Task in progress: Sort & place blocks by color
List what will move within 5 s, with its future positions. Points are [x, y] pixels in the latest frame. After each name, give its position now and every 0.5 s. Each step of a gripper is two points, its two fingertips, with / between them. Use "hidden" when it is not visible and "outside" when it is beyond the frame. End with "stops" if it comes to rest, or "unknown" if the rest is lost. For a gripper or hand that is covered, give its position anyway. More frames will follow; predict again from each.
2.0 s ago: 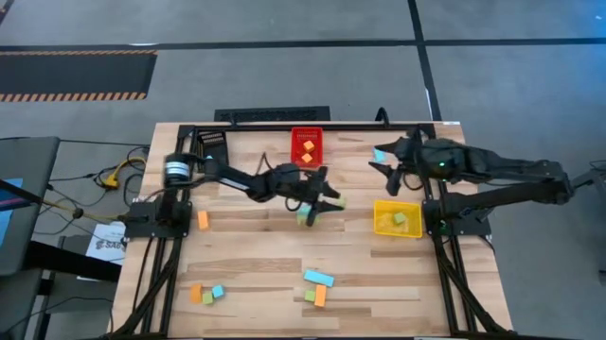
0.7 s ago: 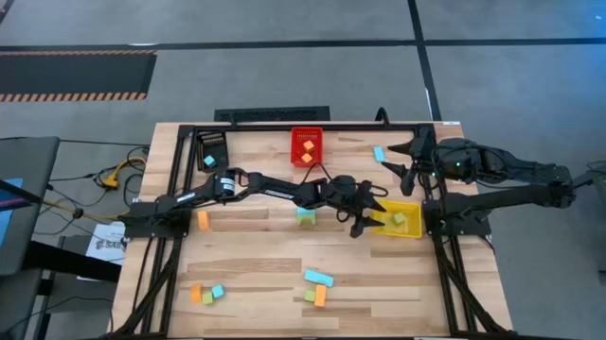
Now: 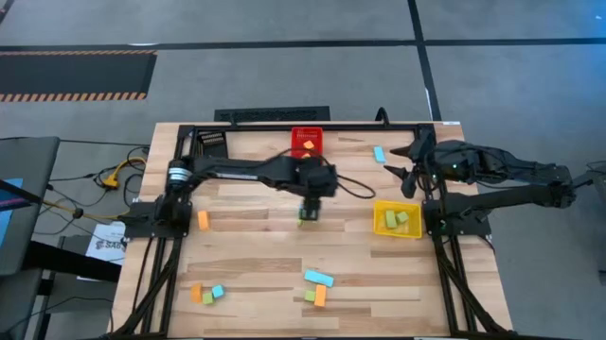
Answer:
robot's left gripper: [319, 185]/[318, 199] [271, 183]/[274, 197] [297, 227]/[293, 241] [308, 258]/[301, 272] [315, 266]/[308, 279] [318, 270]/[311, 283] [321, 274]/[315, 288] [312, 267]/[307, 282] [282, 257]/[279, 272] [263, 277]/[259, 292] [287, 276]/[283, 289]
robot's right gripper: [384, 167]/[390, 152] [374, 192]/[377, 176] [351, 222]/[350, 205] [337, 268]/[329, 251] [333, 282]/[329, 264] [339, 287]/[339, 268] [341, 288]/[340, 270] [341, 287]/[340, 268] [333, 283]/[332, 265] [336, 295]/[334, 277] [338, 296]/[335, 278]

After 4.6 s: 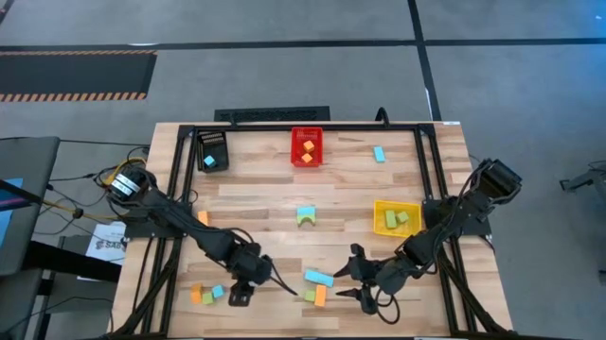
long blue block: [319, 278] [319, 278] [319, 278] [319, 273] [319, 266] [270, 171] hidden hidden hidden [220, 157] [220, 157]
robot's left gripper: [255, 278]/[252, 293] [301, 279]/[296, 291] [319, 267]/[314, 284] [314, 267]/[310, 285] [314, 260]/[313, 266] [257, 168]/[261, 175] [210, 154]/[217, 157] [205, 156]/[211, 158] [209, 155]/[216, 156] [209, 148]/[217, 150] [215, 153]/[228, 158]
robot's right gripper: [336, 295]/[334, 277] [339, 299]/[337, 280] [343, 301]/[340, 283] [341, 298]/[339, 280] [338, 293]/[336, 275] [338, 291]/[336, 273] [336, 281]/[334, 263] [344, 234]/[343, 220] [356, 207]/[355, 198] [361, 183]/[362, 176] [357, 191]/[358, 185]

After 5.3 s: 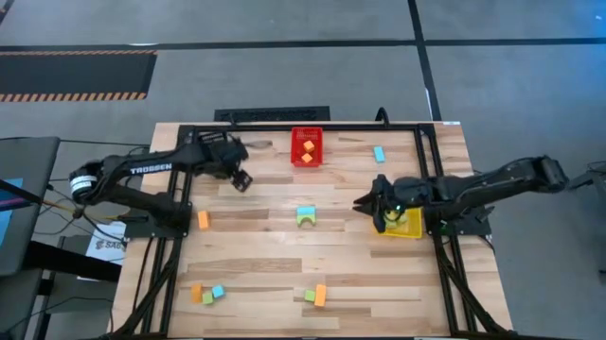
robot's left gripper: [233, 168]/[244, 177] [255, 239]/[255, 255] [235, 270]/[235, 286] [222, 272]/[223, 289] [222, 276]/[224, 292] [210, 281]/[211, 298] [210, 281]/[211, 298] [205, 286]/[207, 303] [208, 290]/[207, 307] stops
robot's right gripper: [352, 209]/[353, 203] [337, 238]/[337, 231] [323, 257]/[322, 249] stops

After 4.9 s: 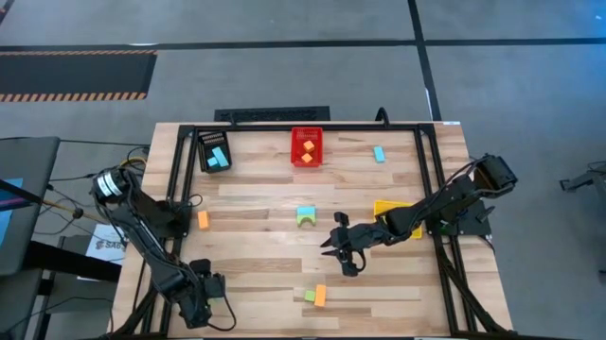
green cube: [209, 298] [209, 298] [208, 297] [221, 278] [234, 258] [246, 238] [274, 247] [284, 227] [285, 220] [291, 219] [297, 218]
robot's left gripper: [210, 290]/[209, 307] [211, 291]/[210, 308] [210, 288]/[210, 303] [208, 289]/[208, 297] [220, 263]/[220, 270] [247, 233]/[248, 241] [277, 239]/[276, 248] [286, 227]/[285, 234] [287, 217]/[286, 224] [292, 213]/[291, 220] [304, 216]/[303, 222]
robot's right gripper: [322, 254]/[321, 247] [322, 254]/[321, 247] [324, 254]/[323, 246] [324, 254]/[323, 246] [321, 251]/[321, 243] [306, 236]/[305, 228] [302, 245]/[299, 230] [298, 242]/[296, 227] [295, 234]/[293, 218] [293, 226]/[292, 210] [295, 233]/[293, 217]

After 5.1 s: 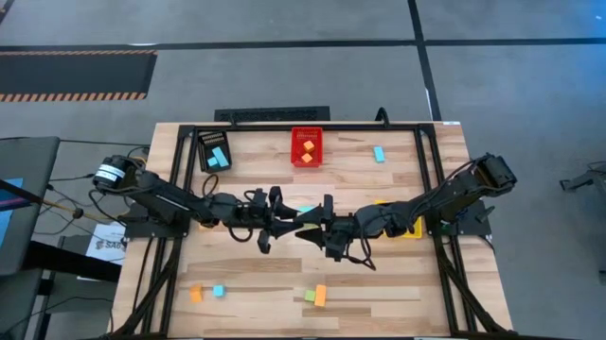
green cube: [298, 218] [300, 220] [313, 226] hidden hidden hidden [383, 223] hidden hidden [383, 224] [383, 224]
robot's left gripper: [304, 216]/[303, 223] [304, 219]/[303, 226] [305, 213]/[304, 227] [281, 187]/[286, 204] [279, 176]/[286, 192] [279, 178]/[285, 195] [282, 185]/[286, 203] [300, 205]/[301, 222] [304, 199]/[305, 215] stops
robot's right gripper: [295, 234]/[294, 219] [295, 230]/[294, 215] [300, 232]/[300, 223] [374, 230]/[375, 222] [395, 222]/[398, 214] [395, 217]/[400, 208] [387, 217]/[393, 204] [357, 218]/[361, 202] [356, 197]/[363, 183] [370, 156]/[383, 153] [373, 157]/[385, 154]

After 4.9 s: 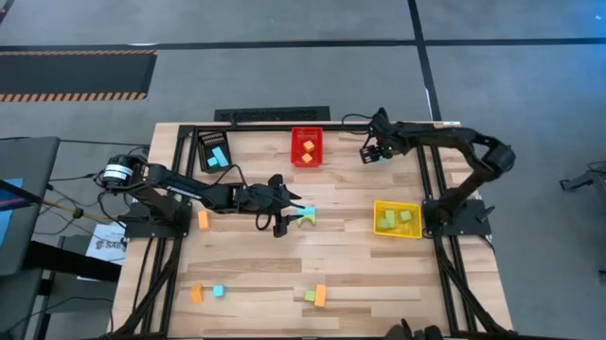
short blue rectangular block: [379, 154] [379, 154] hidden hidden [304, 222] [301, 226] [302, 228] [284, 199] hidden hidden hidden
robot's left gripper: [301, 198]/[303, 214] [296, 191]/[299, 207] [265, 170]/[272, 180] [280, 196]/[279, 210] [298, 218]/[294, 234] [305, 223]/[300, 237] [302, 231]/[301, 232] [284, 197]/[284, 199] [221, 158]/[223, 158] [211, 155]/[213, 156] [204, 149]/[216, 157]
robot's right gripper: [372, 155]/[385, 152] [373, 162]/[381, 158] [357, 148]/[362, 145] [311, 192]/[311, 188] [304, 230]/[302, 225] [303, 231]/[301, 226] [304, 233]/[301, 226] [305, 218]/[302, 209] [304, 221]/[301, 211] [306, 233]/[302, 223] [307, 236]/[303, 225]

